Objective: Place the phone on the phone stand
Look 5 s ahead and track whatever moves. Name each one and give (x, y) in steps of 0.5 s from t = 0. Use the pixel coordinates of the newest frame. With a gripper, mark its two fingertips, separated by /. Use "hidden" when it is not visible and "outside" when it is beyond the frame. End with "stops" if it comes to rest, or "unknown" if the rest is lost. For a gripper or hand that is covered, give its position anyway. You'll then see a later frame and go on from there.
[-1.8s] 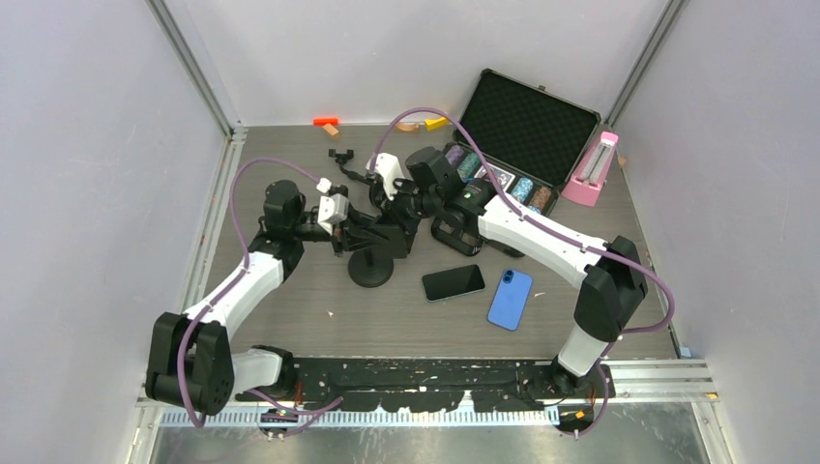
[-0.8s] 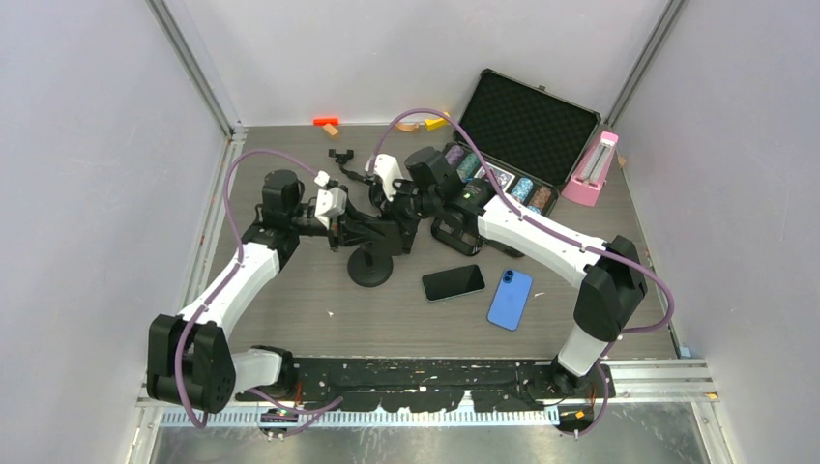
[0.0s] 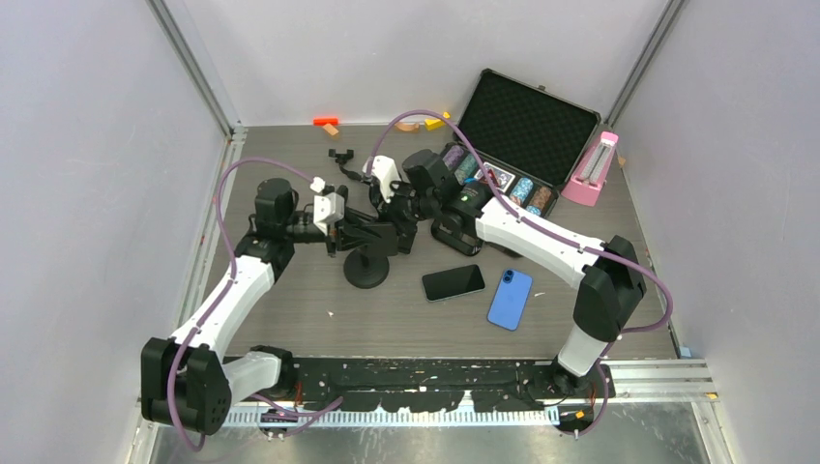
black phone stand with flat back plate: (370, 254) (367, 254) (365, 254) (364, 252) (363, 250) (362, 247) (361, 243) stops
left gripper: (381, 237)/(377, 222) (375, 237)/(373, 222) (374, 236)/(372, 220) (373, 234)/(370, 219) (372, 233)/(367, 217) (370, 229)/(365, 215) (367, 226)/(362, 211) (365, 224)/(359, 210) stops
right gripper: (405, 240)/(387, 222) (402, 237)/(384, 220) (401, 236)/(383, 219) (401, 235)/(384, 217) (400, 235)/(384, 214) (398, 233)/(383, 211) (396, 231)/(380, 207) stops

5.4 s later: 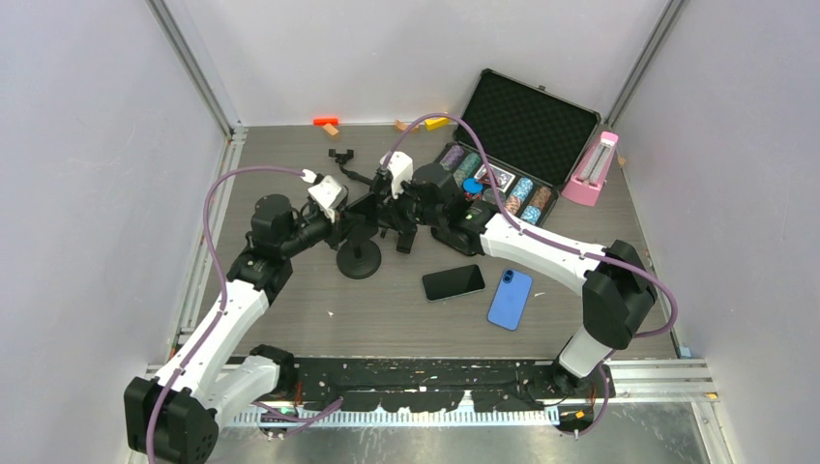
black phone stand with flat back plate: (359, 237) (359, 237) (359, 237) (359, 237) (359, 237) (359, 237) (349, 230) (340, 224) stops
left gripper: (363, 223)/(355, 209) (363, 223)/(355, 209) (363, 223)/(355, 209) (363, 223)/(355, 209) (363, 223)/(355, 209) (363, 223)/(355, 209) (356, 222)/(348, 207) (348, 220)/(341, 204) (346, 225)/(340, 210) (341, 237)/(340, 221) (338, 244)/(340, 227)
right gripper: (393, 229)/(378, 203) (393, 229)/(378, 203) (393, 229)/(378, 203) (393, 231)/(378, 204) (392, 233)/(378, 206) (392, 233)/(379, 207) (398, 242)/(383, 219) (404, 250)/(387, 229) stops

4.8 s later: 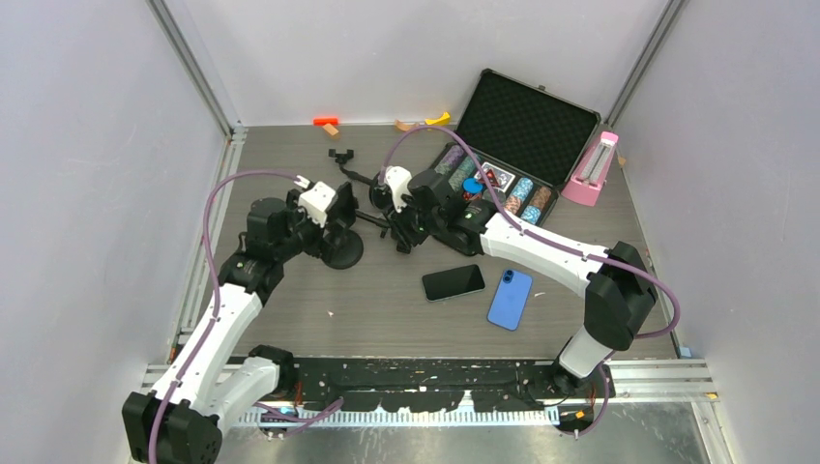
black phone stand with flat back plate: (341, 226) (341, 227) (341, 227) (314, 224) (300, 202) (293, 185) (289, 190) (286, 192) stops
left gripper: (338, 244)/(340, 227) (338, 245)/(340, 228) (334, 244)/(336, 227) (312, 237)/(312, 221) (294, 215)/(294, 198) (281, 201)/(283, 183) (269, 206)/(274, 184) (257, 209)/(264, 183) (253, 217)/(259, 187) (265, 248)/(270, 212) (279, 275)/(298, 249)

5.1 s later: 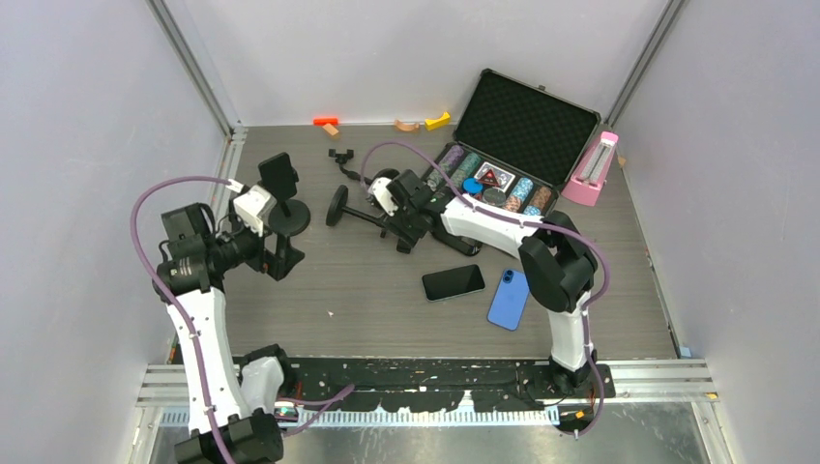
black phone stand with clamp: (369, 219) (373, 219) (384, 251) (388, 271) (390, 275) (395, 274) (394, 262) stops
left gripper: (281, 278)/(301, 254) (305, 281)/(325, 259) (344, 280)/(357, 257) (369, 289)/(376, 267) (398, 285)/(402, 272) (408, 279)/(410, 266) (412, 261)/(409, 250) (410, 254)/(405, 242) (409, 254)/(404, 242) (408, 255)/(403, 243) (399, 263)/(394, 245)
right gripper: (409, 245)/(395, 229) (412, 242)/(399, 227) (425, 249)/(412, 241) (434, 256)/(420, 250) (437, 254)/(423, 249) (440, 251)/(425, 245) (436, 249)/(418, 236) (426, 237)/(408, 220) (424, 237)/(406, 219) (423, 239)/(404, 220) (413, 244)/(390, 228)

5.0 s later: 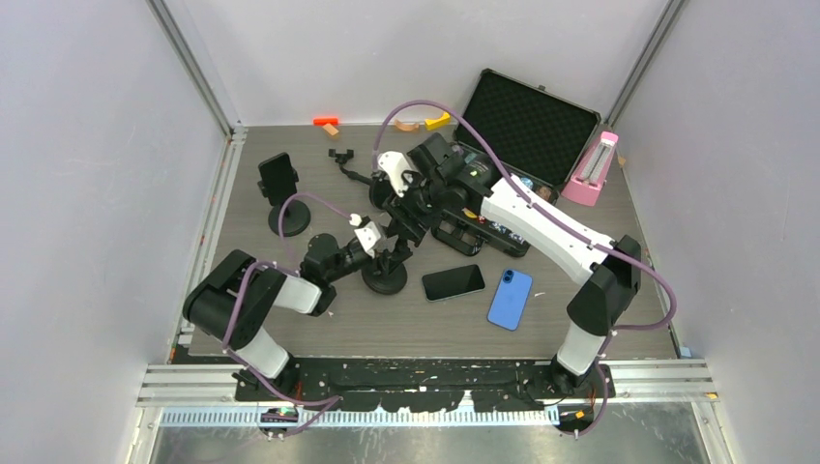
left gripper: (401, 261)/(396, 247) (374, 279)/(369, 218) (359, 277)/(340, 225) (345, 284)/(322, 260) (341, 261)/(317, 240) (342, 255)/(323, 234) (342, 261)/(332, 239) (342, 263)/(334, 241) stops
right gripper: (414, 245)/(391, 228) (409, 241)/(382, 224) (394, 238)/(362, 223) (387, 241)/(353, 227) (405, 247)/(368, 225) (443, 264)/(408, 242) (467, 278)/(435, 263) (468, 287)/(436, 275) (466, 295)/(434, 286) (467, 302)/(433, 295) (469, 306)/(433, 298)

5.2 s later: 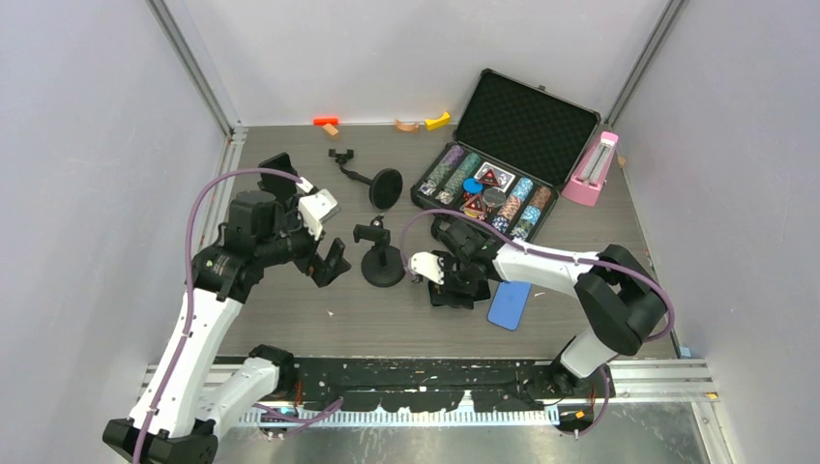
black phone: (459, 287) (457, 288) (457, 285) (457, 282) (457, 280) (456, 278) (456, 278) (456, 272) (457, 268) (455, 249) (454, 233)
left gripper: (348, 267)/(340, 240) (362, 248)/(345, 214) (373, 237)/(350, 199) (382, 232)/(354, 190) (382, 233)/(352, 191) (382, 233)/(351, 192) (382, 233)/(351, 192) (382, 232)/(353, 190) (388, 223)/(369, 180) (406, 209)/(384, 164) (420, 199)/(395, 151)
right gripper: (469, 306)/(433, 299) (469, 306)/(433, 297) (468, 302)/(433, 290) (465, 298)/(432, 284) (461, 296)/(429, 283) (460, 295)/(428, 282) (460, 294)/(428, 282) (465, 286)/(432, 273) (467, 284)/(434, 268) (461, 259)/(429, 240) (456, 240)/(425, 218)

